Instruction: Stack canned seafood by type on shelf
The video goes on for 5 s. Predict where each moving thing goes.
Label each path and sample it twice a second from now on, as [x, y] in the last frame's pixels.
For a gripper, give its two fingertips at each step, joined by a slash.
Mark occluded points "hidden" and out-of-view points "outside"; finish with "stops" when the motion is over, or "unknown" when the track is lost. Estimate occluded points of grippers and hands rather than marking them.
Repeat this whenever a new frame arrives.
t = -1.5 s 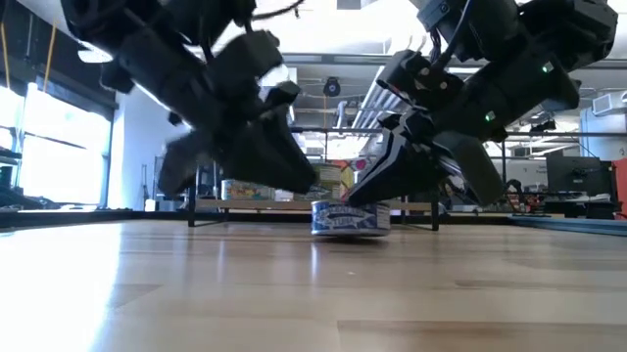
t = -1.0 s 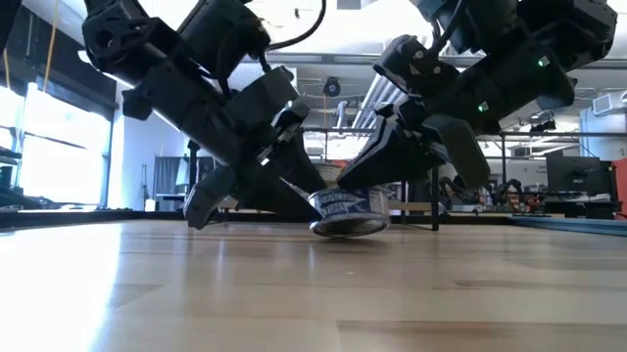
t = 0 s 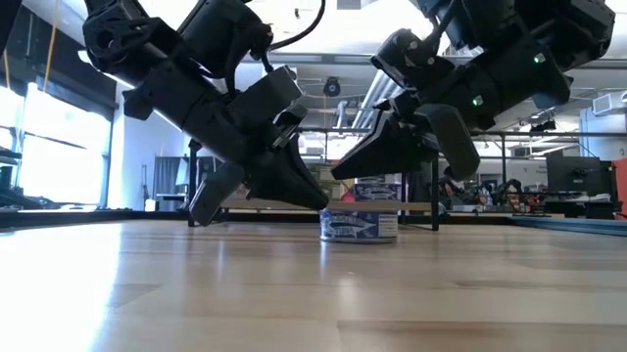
blue tuna can: [359, 226] [353, 223] [347, 221] [352, 224] [357, 224] [357, 210] [358, 199] [358, 194] [348, 206] [331, 225] [331, 225]
robot's left gripper: [324, 205]/[324, 206] [338, 192]/[332, 201] [328, 206]/[318, 215] [340, 192]/[329, 204] [335, 215]/[329, 225] [345, 213]/[345, 213] [352, 174]/[352, 174] [354, 168]/[354, 168] [358, 160]/[358, 160] [327, 129]/[325, 129] [336, 209]/[329, 218]
robot's right gripper: [335, 174]/[335, 174] [377, 196]/[375, 196] [380, 180]/[375, 182] [378, 180]/[374, 181] [375, 177]/[371, 178] [373, 150]/[368, 152] [397, 163]/[377, 150] [388, 199]/[374, 160] [372, 190]/[369, 178] [374, 177]/[374, 175] [388, 227]/[385, 216]

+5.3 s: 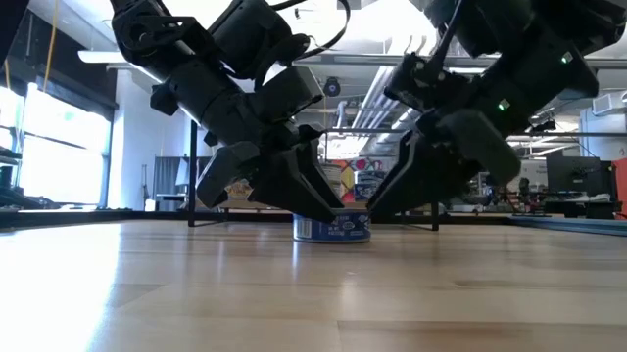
blue tuna can: [331, 225] [316, 218] [302, 211] [289, 204] [288, 201] [346, 159] [366, 153] [374, 159] [379, 169] stops
robot's left gripper: [338, 212]/[330, 222] [311, 219]/[310, 219] [287, 197]/[287, 197] [272, 176]/[272, 176] [274, 169]/[274, 169] [272, 135]/[272, 135] [267, 134]/[267, 134] [268, 154]/[268, 154] [267, 153]/[267, 153] [269, 148]/[269, 148] [268, 147]/[268, 147]
robot's right gripper: [374, 215]/[371, 209] [377, 202]/[370, 195] [337, 156]/[337, 154] [340, 177]/[334, 147] [290, 206]/[284, 174] [347, 188]/[341, 175] [381, 142]/[380, 132] [375, 168]/[374, 160] [383, 174]/[381, 158] [378, 139]/[379, 129] outside

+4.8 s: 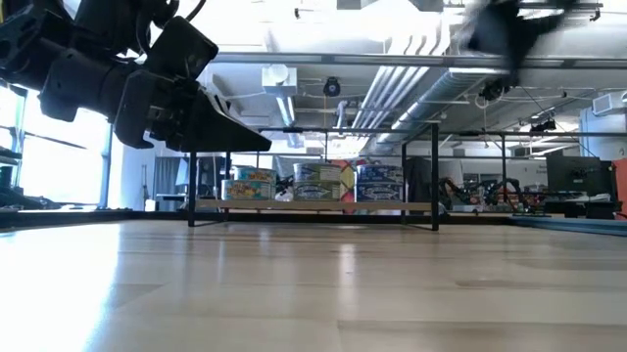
teal yellowfin tuna can: hidden hidden hidden [611, 242] [507, 238] [334, 232] [265, 229] [267, 229] [256, 229] [166, 232] [166, 232]
robot's left gripper: [269, 148]/[269, 148] [268, 147]/[268, 147] [268, 147]/[268, 147] [268, 147]/[268, 147] [271, 65]/[271, 65] [170, 181]/[170, 181] [253, 187]/[253, 187] [205, 150]/[205, 150] [238, 221]/[238, 221] [217, 167]/[217, 167] [139, 178]/[124, 181]
robot's right gripper: [522, 42]/[487, 88] outside outside outside [398, 203]/[398, 203] [393, 251]/[393, 251] [329, 206]/[329, 206] [321, 195]/[321, 195] [298, 218]/[298, 218] [303, 206]/[303, 206] [304, 203]/[304, 203]

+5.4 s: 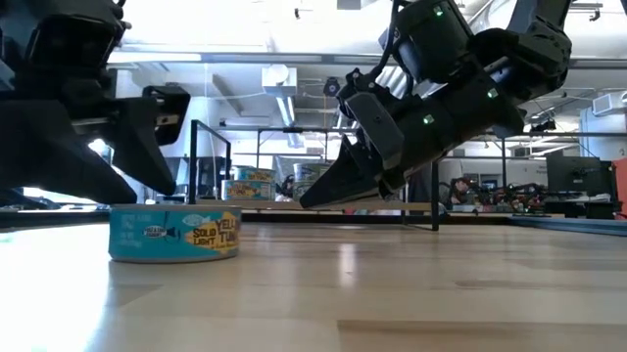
teal yellowfin tuna can: [174, 233] [198, 229] [195, 229] [210, 217] [227, 161] [252, 126] [252, 164] [247, 171] stops
robot's left gripper: [155, 225]/[117, 241] [185, 144]/[171, 151] [187, 181]/[146, 194] [181, 238]/[175, 242] [205, 137]/[205, 138] [253, 111]/[253, 111] [253, 152]/[253, 152] [244, 141]/[243, 146] [226, 78]/[225, 77] [183, 91]/[183, 89] [161, 87]/[161, 84]
robot's right gripper: [304, 203]/[304, 203] [305, 202]/[305, 202] [305, 202]/[305, 202] [305, 202]/[305, 202] [305, 203]/[305, 203] [308, 206]/[308, 206] [308, 206]/[308, 206] [308, 208]/[308, 208] [333, 83]/[333, 83] [452, 65]/[452, 65] [496, 87]/[496, 87]

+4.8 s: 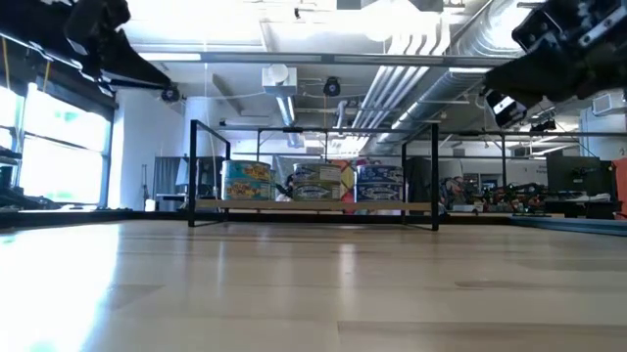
robot's left gripper: [170, 88]/[170, 85] [152, 73]/[152, 69] [155, 56]/[150, 51] [154, 69]/[153, 68] [154, 68]/[154, 68] [153, 78]/[153, 78] [154, 79]/[153, 79] [154, 79]/[153, 79] [153, 81]/[153, 81] [145, 84]/[144, 84] [145, 84]/[144, 84]
robot's right gripper: [482, 77]/[482, 77] [524, 121]/[524, 121] [523, 96]/[523, 96] [513, 97]/[513, 97] [497, 88]/[497, 88] [510, 68]/[510, 68] [485, 95]/[485, 95] [507, 82]/[507, 82] stops

